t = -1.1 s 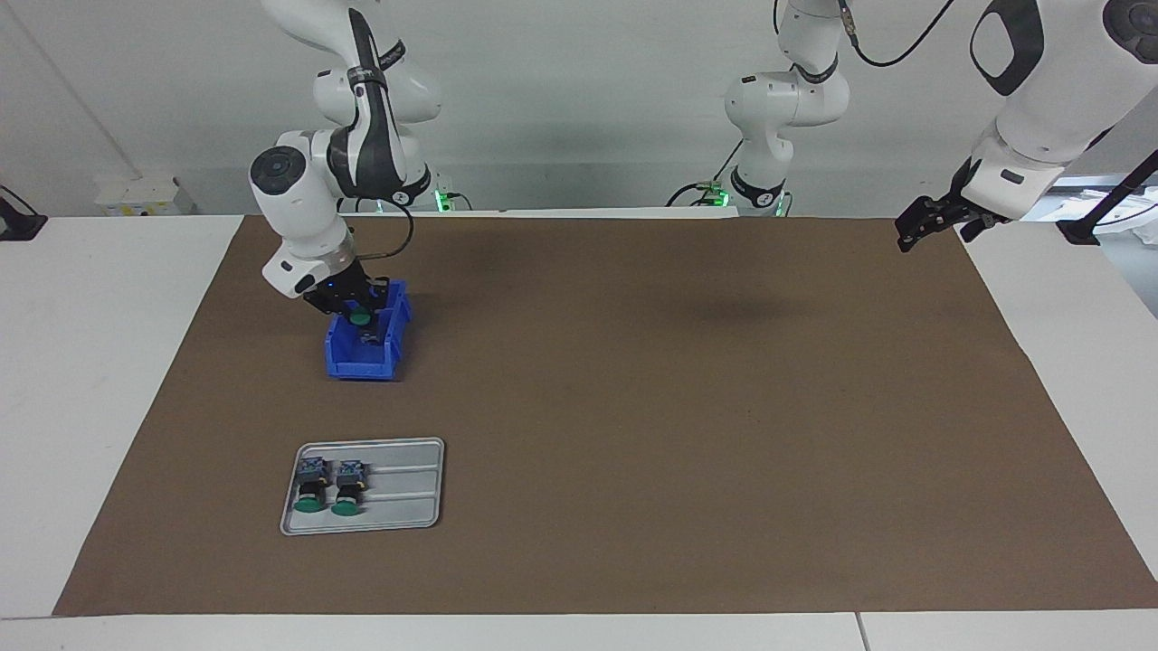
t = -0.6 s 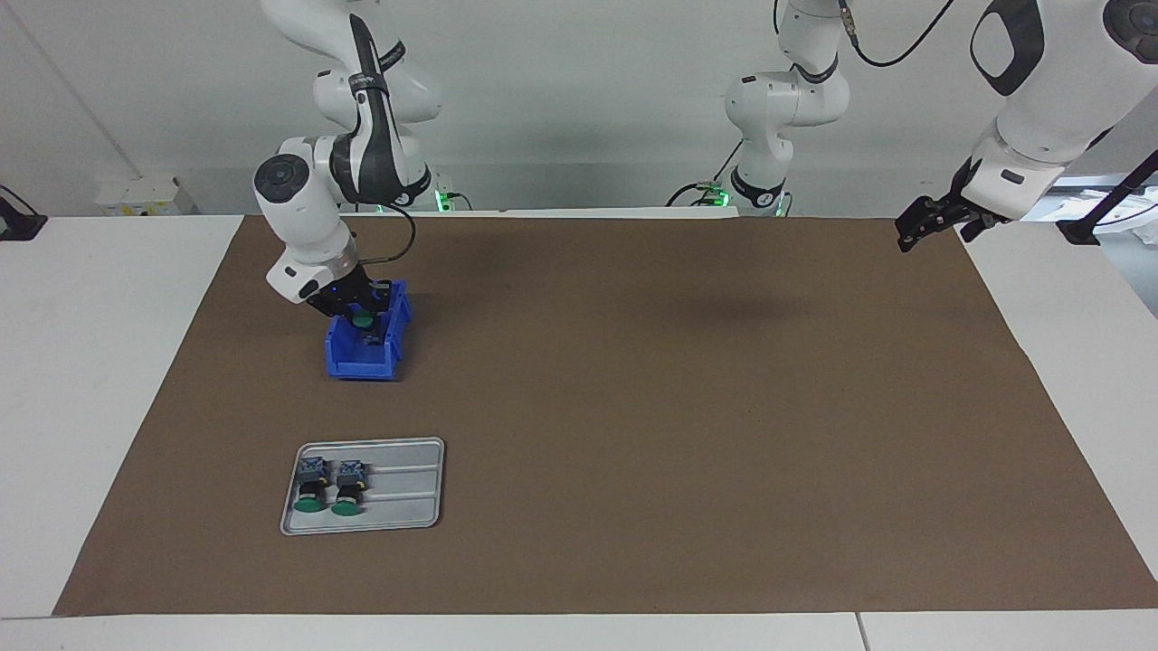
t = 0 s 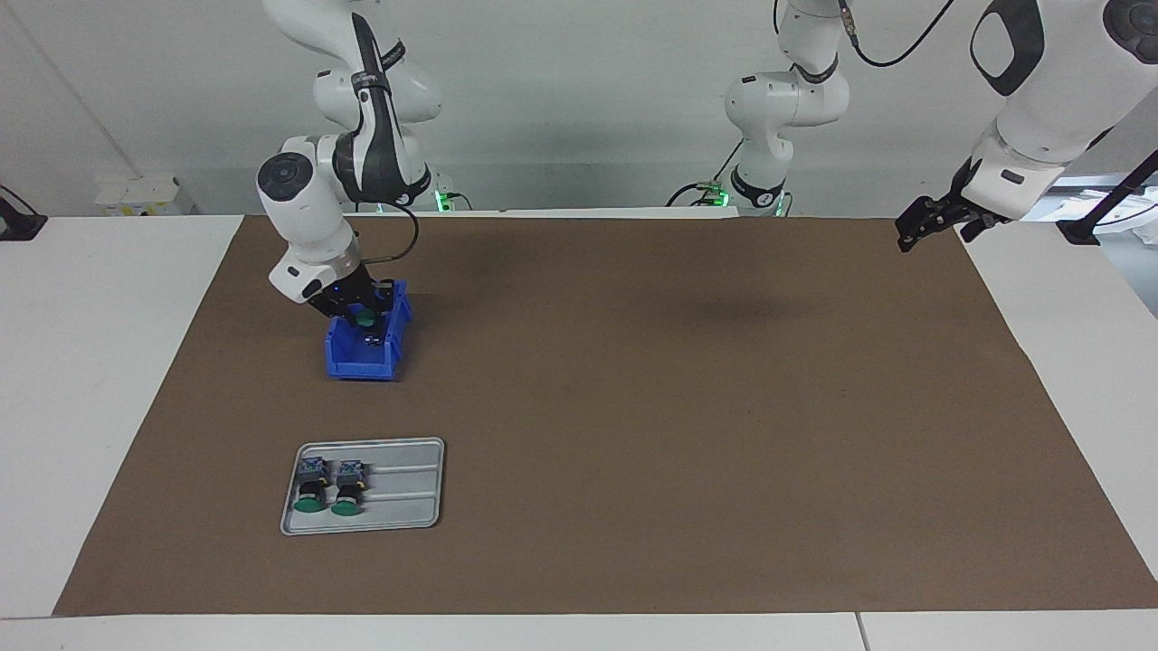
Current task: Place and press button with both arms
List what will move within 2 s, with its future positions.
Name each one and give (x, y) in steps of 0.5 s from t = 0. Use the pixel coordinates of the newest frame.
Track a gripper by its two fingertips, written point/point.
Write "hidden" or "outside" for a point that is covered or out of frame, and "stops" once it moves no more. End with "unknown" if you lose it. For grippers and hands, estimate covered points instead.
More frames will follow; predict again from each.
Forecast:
robot's right gripper: (355, 324)/(382, 321) (320, 298)/(373, 293) (258, 222)/(323, 217) (217, 208)/(287, 207) (217, 205)/(287, 204)

